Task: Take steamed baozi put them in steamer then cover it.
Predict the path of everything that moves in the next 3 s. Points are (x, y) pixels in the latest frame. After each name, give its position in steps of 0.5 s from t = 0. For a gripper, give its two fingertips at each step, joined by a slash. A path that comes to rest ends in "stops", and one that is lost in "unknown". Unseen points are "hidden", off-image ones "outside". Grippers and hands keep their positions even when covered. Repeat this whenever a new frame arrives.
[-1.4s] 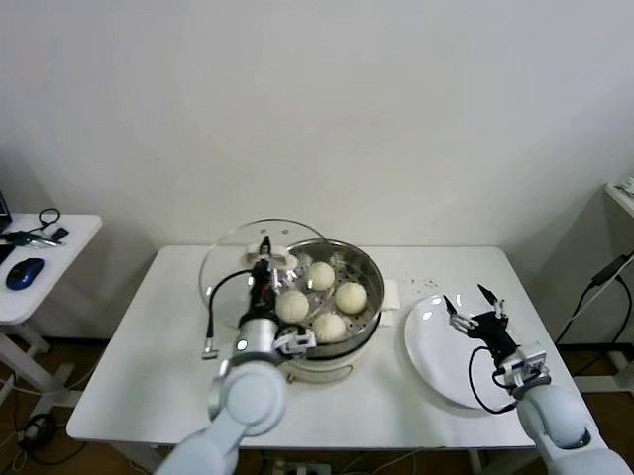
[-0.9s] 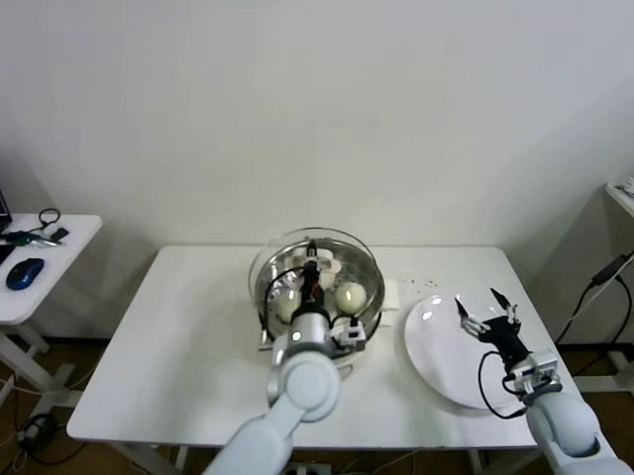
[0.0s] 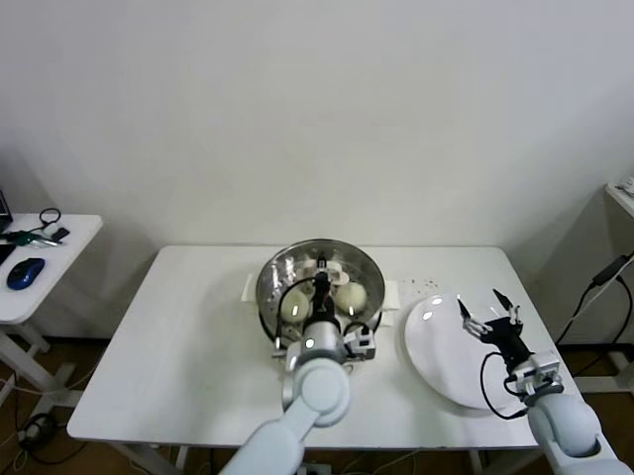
robot's left gripper: (321, 253)/(321, 256) (321, 255)/(321, 258) (320, 256)/(320, 259) (313, 249)/(315, 263) (301, 245)/(310, 274) (246, 251)/(274, 279) (189, 267)/(233, 283)

